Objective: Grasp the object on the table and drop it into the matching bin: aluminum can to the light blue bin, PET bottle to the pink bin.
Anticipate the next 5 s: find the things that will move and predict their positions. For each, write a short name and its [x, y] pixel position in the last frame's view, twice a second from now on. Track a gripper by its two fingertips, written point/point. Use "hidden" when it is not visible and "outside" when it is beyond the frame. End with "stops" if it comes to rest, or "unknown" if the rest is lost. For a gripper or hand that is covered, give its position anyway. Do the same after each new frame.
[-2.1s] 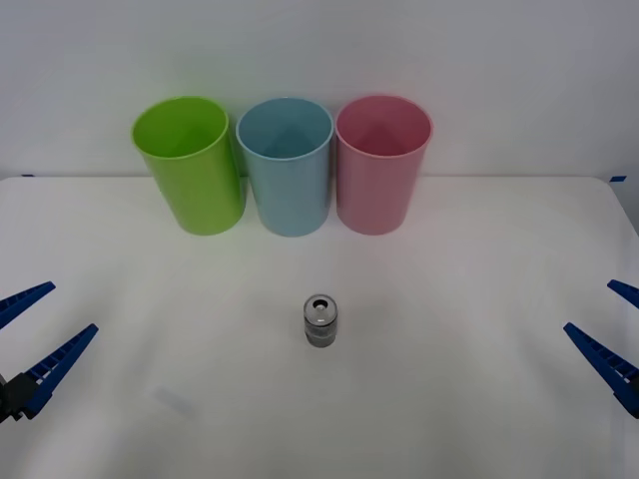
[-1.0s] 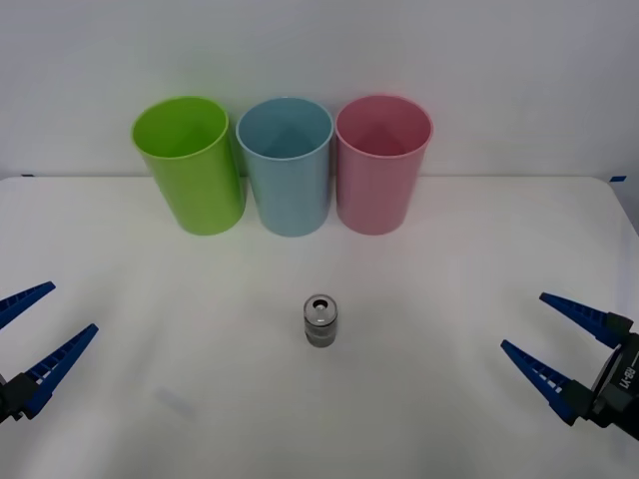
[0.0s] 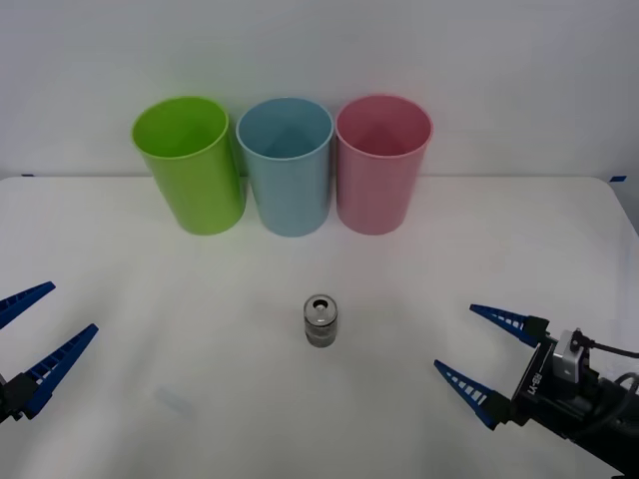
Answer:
aluminum can: [321, 320] [321, 320] [321, 320] [321, 320] [321, 320] [321, 320] [321, 320] [317, 323] [318, 311] [321, 286] [313, 230]
robot's right gripper: [442, 358]/[475, 308] [395, 358]/[429, 309] [362, 355]/[398, 308] [334, 351]/[372, 305] [308, 351]/[345, 302] [285, 343]/[320, 296] [285, 338]/[316, 296] [300, 318]/[304, 312] [305, 306]/[307, 303] [305, 279]/[307, 276] [293, 223]/[297, 220]

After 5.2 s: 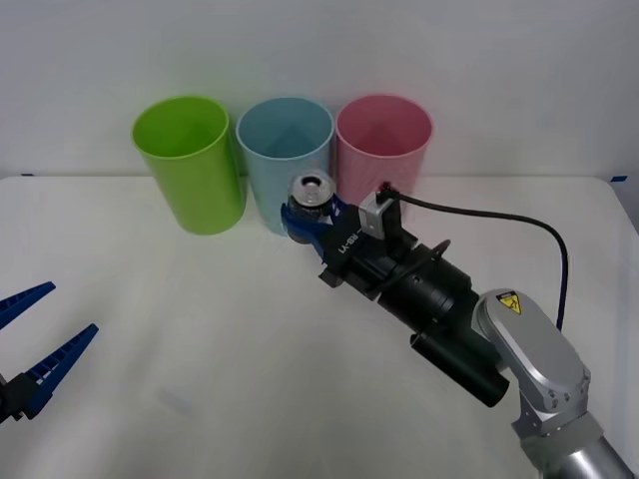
aluminum can: [310, 208] [293, 154] [276, 100] [284, 83] [287, 82] [290, 123] hidden hidden hidden hidden hidden
robot's right gripper: [289, 195]/[292, 192] [272, 138]/[275, 135] [257, 91]/[260, 89] [268, 72]/[272, 70] [272, 73]/[276, 71] [258, 82]/[285, 65] [239, 95]/[289, 61] [237, 114]/[286, 77] [271, 146]/[319, 105] [331, 200]/[379, 153] [406, 262]/[452, 211]

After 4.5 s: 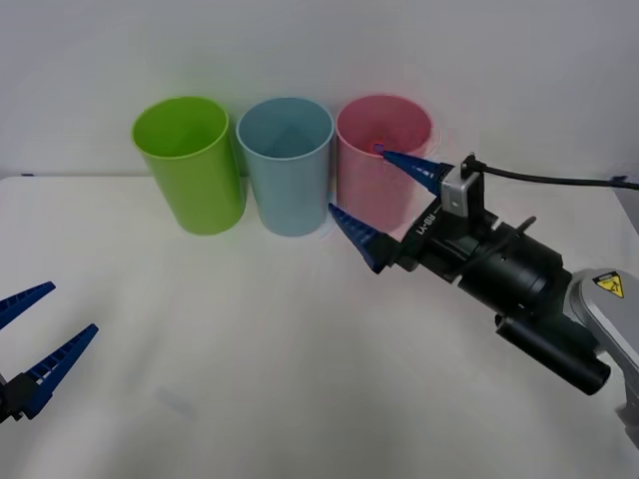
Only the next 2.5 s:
robot's right gripper: [336, 204]/[384, 157] [409, 265]/[455, 213] [450, 310]/[495, 256] [484, 346]/[523, 289] [513, 378]/[548, 320] [524, 392]/[559, 336]

